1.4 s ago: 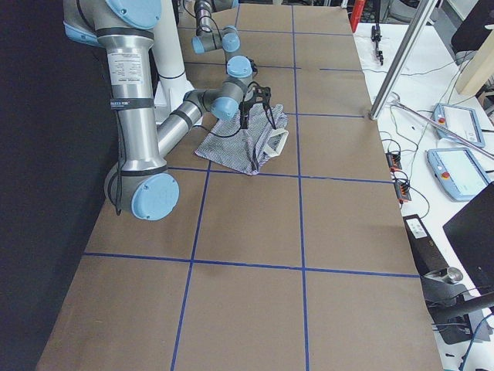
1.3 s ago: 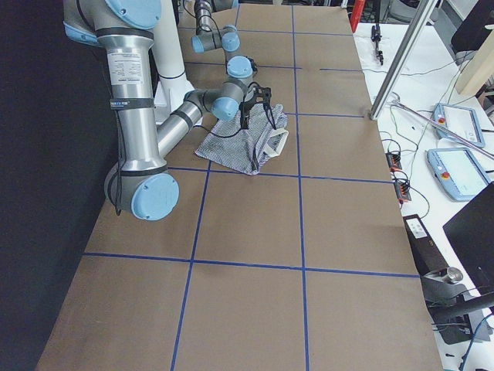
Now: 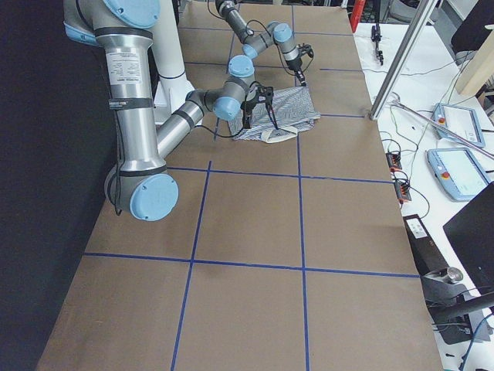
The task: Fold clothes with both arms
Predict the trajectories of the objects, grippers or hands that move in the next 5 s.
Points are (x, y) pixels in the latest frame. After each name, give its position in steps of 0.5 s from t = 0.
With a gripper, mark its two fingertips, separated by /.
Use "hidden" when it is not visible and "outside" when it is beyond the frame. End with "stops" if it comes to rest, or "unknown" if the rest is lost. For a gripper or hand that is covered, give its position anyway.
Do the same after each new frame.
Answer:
robot's left gripper: (303, 86)/(303, 86) (320, 92)/(320, 93) (322, 91)/(323, 95) (314, 84)/(316, 92) (300, 68)/(299, 76) (290, 56)/(287, 64) (285, 52)/(283, 59) stops
robot's right gripper: (251, 110)/(249, 128) (252, 109)/(250, 127) (253, 111)/(252, 129) (262, 112)/(261, 128) (261, 109)/(262, 122) (249, 110)/(251, 122) (244, 119)/(247, 130) (244, 124)/(247, 134) (244, 126)/(247, 136) (247, 134)/(250, 145) (252, 135)/(256, 146)

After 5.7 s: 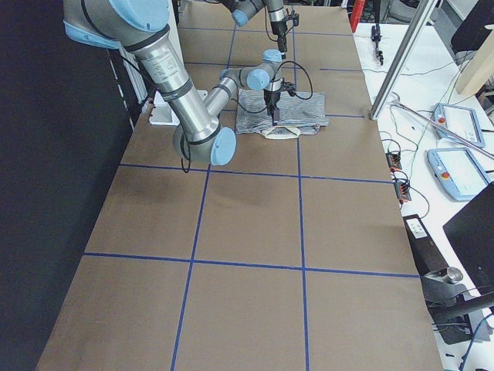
robot's right gripper: (271, 115)/(276, 125) (271, 120)/(276, 129) (272, 124)/(277, 133) (277, 129)/(282, 138) (287, 139)/(294, 148) (298, 119)/(305, 128) (306, 112)/(313, 120) (304, 119)/(311, 126) (302, 121)/(309, 128) (301, 125)/(308, 131) (305, 127)/(313, 134)

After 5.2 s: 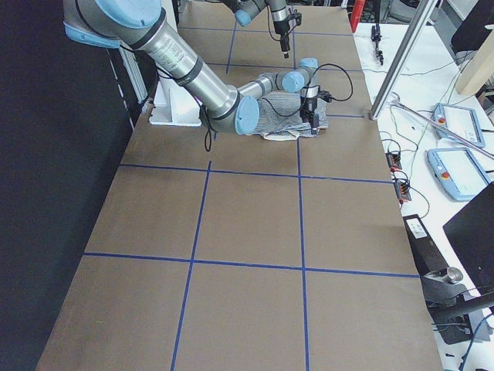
robot's left gripper: (288, 52)/(287, 59) (288, 52)/(287, 59) (288, 52)/(287, 59) (287, 51)/(286, 57) (288, 47)/(288, 52) (289, 46)/(288, 52) (289, 46)/(288, 52) (281, 54)/(283, 59) (260, 70)/(266, 77) (241, 82)/(248, 90) (239, 86)/(246, 95)
robot's right gripper: (305, 128)/(313, 134) (315, 135)/(324, 142) (327, 137)/(337, 146) (317, 124)/(325, 133) (314, 120)/(322, 129) (321, 127)/(330, 135) (329, 136)/(339, 143) (318, 116)/(326, 127) (294, 105)/(295, 119) (282, 105)/(281, 119) (282, 105)/(280, 120)

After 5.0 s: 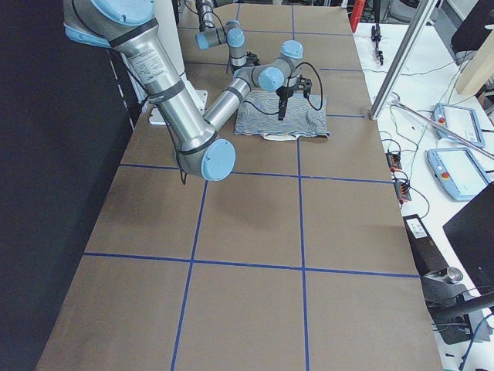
robot's left gripper: (239, 86)/(246, 95) (240, 88)/(246, 95) (243, 92)/(244, 93) (243, 91)/(243, 91) (236, 89)/(237, 90) stops
robot's right gripper: (282, 105)/(280, 120) (282, 106)/(280, 120) (282, 106)/(280, 120) (281, 106)/(280, 120) (272, 102)/(268, 116) (257, 102)/(247, 113) (250, 109)/(237, 118) (246, 120)/(234, 128) stops

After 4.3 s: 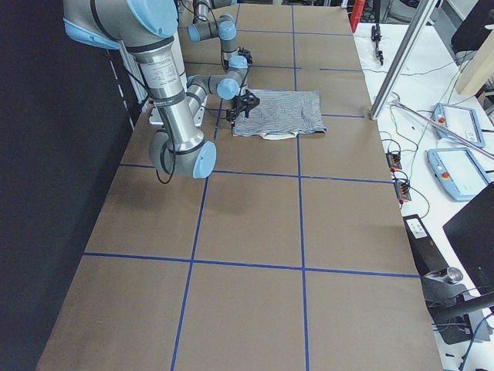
striped shirt with white collar: (278, 114) (278, 114) (277, 114) (277, 113) (273, 112) (269, 111) (264, 109) (262, 108) (268, 109) (274, 109) (278, 110)
robot's left gripper: (235, 89)/(235, 90) (235, 89)/(235, 90) (235, 89)/(235, 89) (235, 89)/(235, 89) (235, 89)/(235, 89) (228, 87)/(228, 88) (216, 82)/(216, 82) (227, 78)/(227, 78) (242, 81)/(242, 81) (260, 79)/(260, 79) (291, 77)/(295, 79)
robot's right gripper: (246, 118)/(234, 126) (247, 120)/(234, 128) (246, 121)/(235, 128) (241, 125)/(240, 126) (241, 123)/(240, 124) (238, 117)/(237, 117) (227, 111)/(226, 112) (234, 107)/(233, 108) (248, 112)/(247, 113) (268, 108)/(268, 108) (305, 111)/(303, 114)

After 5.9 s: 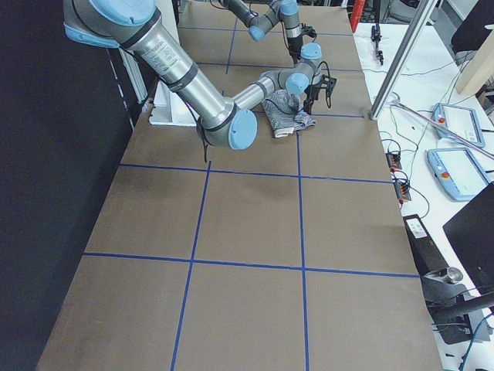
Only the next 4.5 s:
robot's left gripper: (296, 65)/(303, 71) (300, 52)/(307, 58) (301, 51)/(307, 56) (300, 50)/(306, 55) (297, 48)/(304, 54) (292, 67)/(300, 74) (292, 81)/(298, 88) (291, 86)/(294, 90) (291, 88)/(293, 90) (296, 85)/(296, 85)
robot's right gripper: (315, 101)/(309, 114) (294, 103)/(293, 114) (293, 106)/(294, 115) (305, 117)/(309, 124) (329, 124)/(336, 130) (332, 116)/(339, 125) (332, 106)/(337, 118) stops

